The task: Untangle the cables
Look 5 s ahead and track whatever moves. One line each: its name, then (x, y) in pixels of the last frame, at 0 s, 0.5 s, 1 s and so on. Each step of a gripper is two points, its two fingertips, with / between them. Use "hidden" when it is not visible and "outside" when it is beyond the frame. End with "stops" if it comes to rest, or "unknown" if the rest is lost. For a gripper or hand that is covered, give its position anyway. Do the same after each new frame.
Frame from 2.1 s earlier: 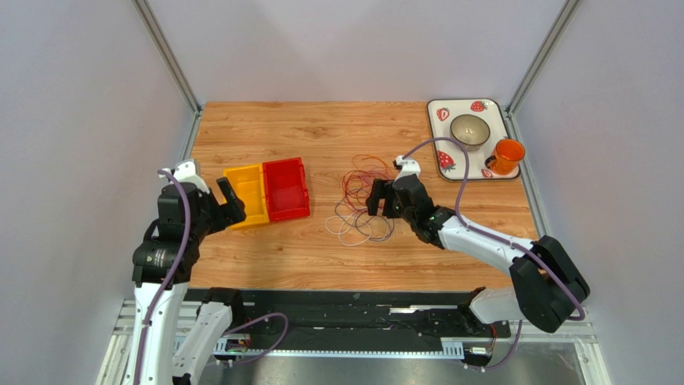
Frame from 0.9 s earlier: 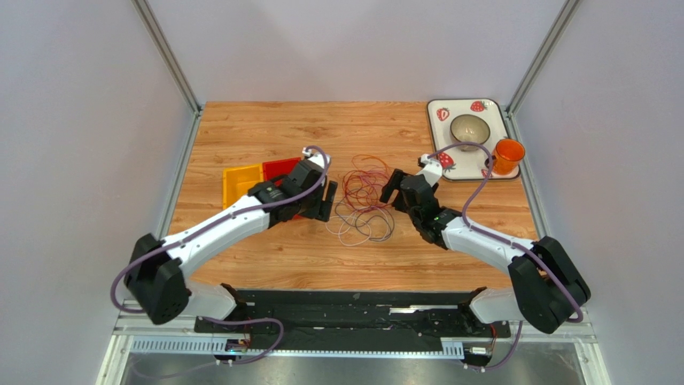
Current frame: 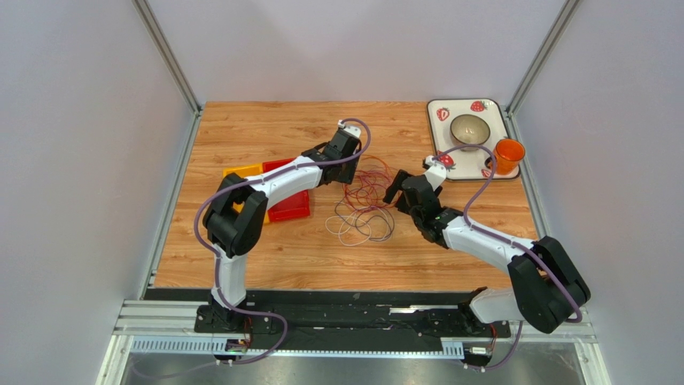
red cable: (361, 189) (360, 185) (357, 173) (349, 154) (346, 191) (345, 195) (345, 195) (345, 195) (345, 195) (342, 188) (320, 172)
robot's left gripper: (334, 172)/(348, 176) (345, 180)/(345, 180) (343, 126)/(343, 126) (329, 105)/(329, 105) (321, 179)/(346, 186) (330, 190)/(355, 199) (323, 191)/(344, 198) (320, 192)/(336, 197) (330, 192)/(331, 192) (327, 173)/(327, 173) (290, 132)/(290, 132)

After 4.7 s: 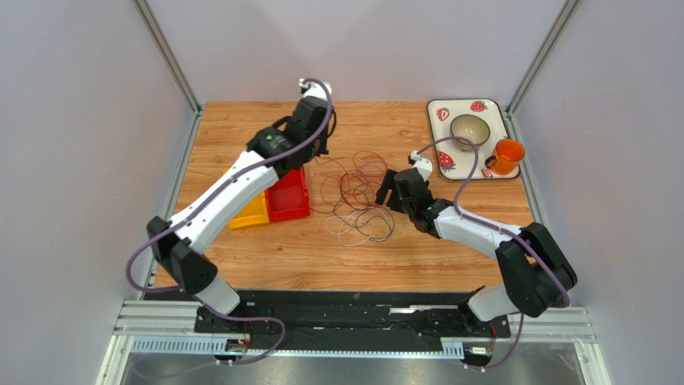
red cable: (339, 182) (303, 163) (243, 116) (275, 152) (284, 166) (286, 179) (285, 183) (292, 183) (288, 187) (284, 191) (284, 195)
robot's left gripper: (316, 140)/(316, 140) (282, 126)/(282, 126) (232, 79)/(232, 79) (266, 103)/(266, 103) (274, 109)/(274, 109) (289, 158)/(289, 158) (282, 167)/(282, 167) (307, 174)/(307, 174) (288, 176)/(288, 176) (277, 179)/(277, 179) (281, 186)/(290, 182)

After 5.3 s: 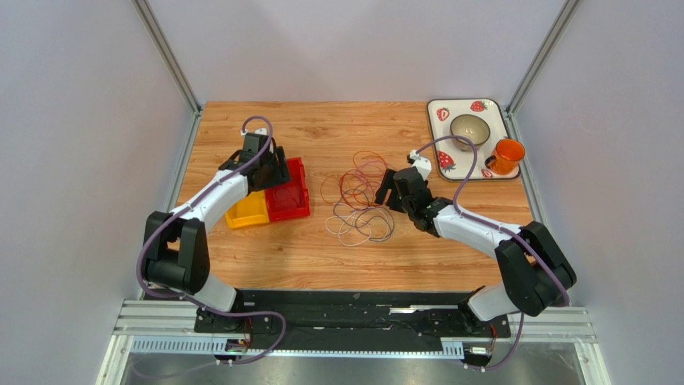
robot's left gripper: (271, 184)/(290, 179) (288, 169)/(309, 168) (321, 202)/(338, 206) (334, 225)/(348, 231) (337, 229)/(350, 235) (337, 224)/(350, 231) (340, 224)/(354, 231) (349, 195)/(368, 204) (353, 173)/(369, 179) (360, 173)/(373, 179) (371, 172)/(371, 172)
robot's right gripper: (378, 195)/(399, 200) (378, 195)/(399, 201) (379, 195)/(401, 201) (379, 196)/(400, 202) (378, 196)/(400, 202) (377, 196)/(399, 201) (377, 196)/(398, 201) (385, 194)/(406, 202) (398, 194)/(417, 206) stops

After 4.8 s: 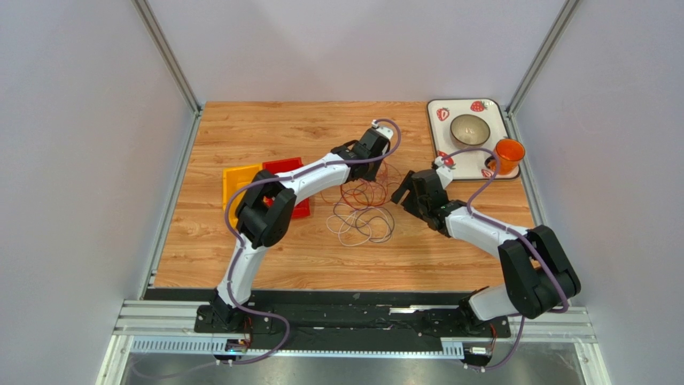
pink cable: (371, 181) (371, 179) (371, 181) (371, 180) (369, 176) (365, 156) (358, 123) (334, 92) (347, 143) (340, 137) (318, 97)
orange cable: (359, 187) (359, 187) (359, 187) (359, 187) (359, 187) (358, 185) (354, 180) (349, 175) (352, 181) stops
robot's left gripper: (368, 172)/(371, 174) (362, 163)/(373, 169) (352, 162)/(374, 176) (352, 162)/(372, 175) (368, 165)/(368, 165) (363, 121)/(363, 121) (338, 83)/(338, 83) (307, 59)/(307, 59) (330, 107)/(330, 107) (327, 109)/(327, 109) (319, 95)/(319, 95)
robot's right gripper: (394, 196)/(413, 208) (392, 196)/(411, 207) (392, 197)/(411, 207) (391, 197)/(410, 207) (390, 197)/(409, 207) (390, 197)/(409, 207) (389, 195)/(408, 205) (385, 196)/(403, 204) (358, 206)/(375, 203) (346, 196)/(359, 193) (358, 193)/(358, 193)

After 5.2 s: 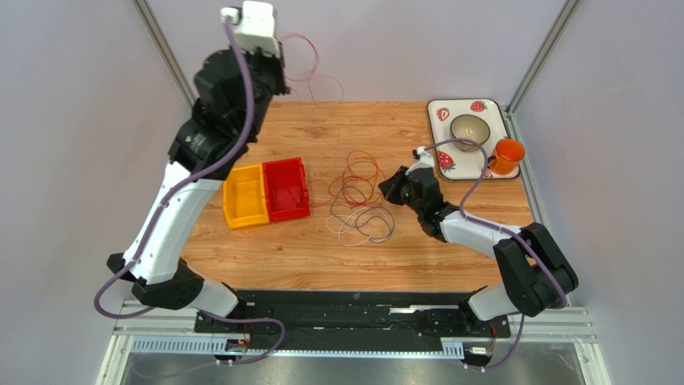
pink cable: (307, 78) (265, 79) (253, 97) (256, 102) (272, 104) (269, 88) (268, 93) (276, 136) (265, 119) (252, 106) (253, 116)
robot's left gripper: (280, 53)/(280, 53) (215, 40)/(215, 40) (206, 58)/(206, 58) (221, 56)/(221, 56) (240, 58)/(240, 58) (231, 31)/(231, 31) (237, 38)/(237, 38) (253, 94)/(253, 94) (229, 78)/(229, 78) (216, 69)/(216, 69) (223, 78)/(223, 78)
robot's right gripper: (379, 186)/(379, 186) (394, 191)/(394, 191) (390, 195)/(390, 195) stops

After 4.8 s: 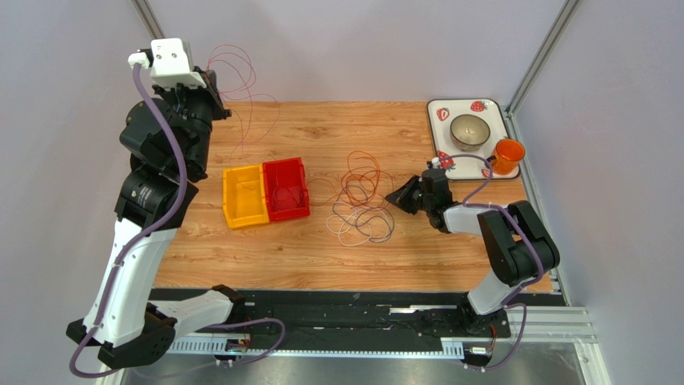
pink cable: (246, 108) (262, 126) (277, 148) (281, 161) (284, 173) (284, 185) (284, 190) stops
robot's left gripper: (212, 71)/(212, 71) (234, 90)/(234, 90) (248, 107)/(248, 107) (258, 127)/(258, 127) (265, 136)/(265, 136) (261, 149)/(261, 149) (248, 161)/(248, 161) (273, 174)/(273, 174) (287, 179)/(287, 179) (278, 178)/(295, 178) (264, 165)/(286, 163)

